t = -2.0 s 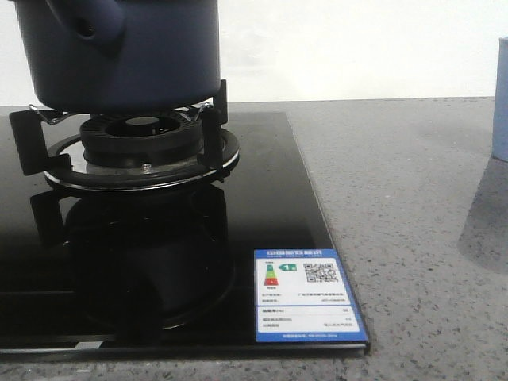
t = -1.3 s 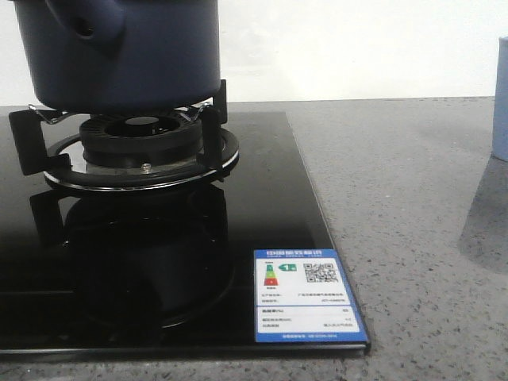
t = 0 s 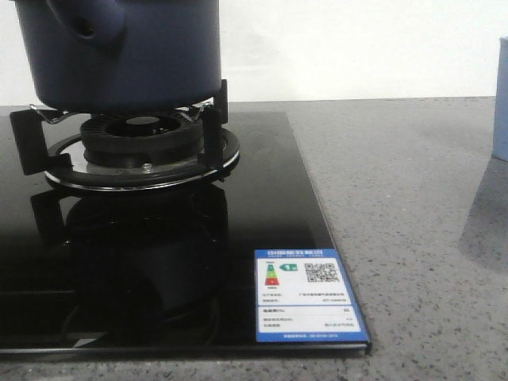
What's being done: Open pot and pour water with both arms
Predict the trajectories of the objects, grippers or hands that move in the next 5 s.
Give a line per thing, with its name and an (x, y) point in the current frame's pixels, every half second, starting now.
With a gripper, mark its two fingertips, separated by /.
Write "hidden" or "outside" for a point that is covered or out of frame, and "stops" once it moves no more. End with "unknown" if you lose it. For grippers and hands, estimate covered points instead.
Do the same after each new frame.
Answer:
light blue cup: (501, 101) (501, 101) (501, 101) (501, 101) (501, 101) (501, 101) (502, 100) (500, 99) (484, 59) (405, 14) hidden
right gripper: outside outside outside (504, 110)/(506, 110) outside (489, 111)/(506, 107) (486, 113)/(506, 107) (485, 114)/(506, 107) (452, 62)/(498, 56) outside outside

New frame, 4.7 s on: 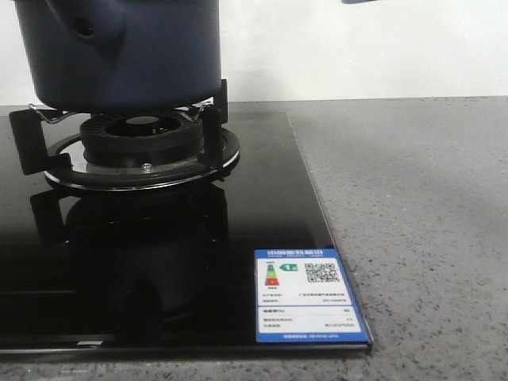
light blue cup: (359, 1) hidden (281, 3) hidden hidden hidden hidden hidden hidden hidden hidden

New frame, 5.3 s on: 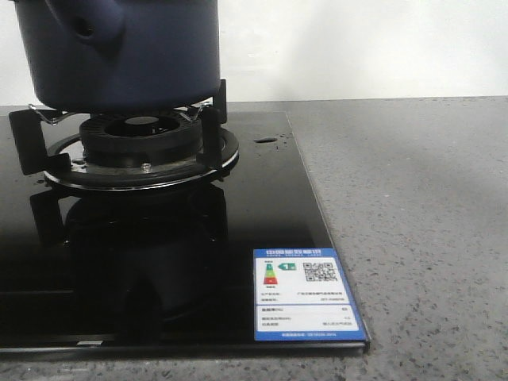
light blue cup: hidden hidden (496, 62) (490, 77) (490, 87) (492, 93) (495, 97) stops
right gripper: outside outside (481, 74)/(506, 70) (471, 92)/(506, 86) (471, 103)/(506, 97) (475, 108)/(506, 103) (478, 113)/(506, 107) (502, 122)/(506, 120) outside outside outside

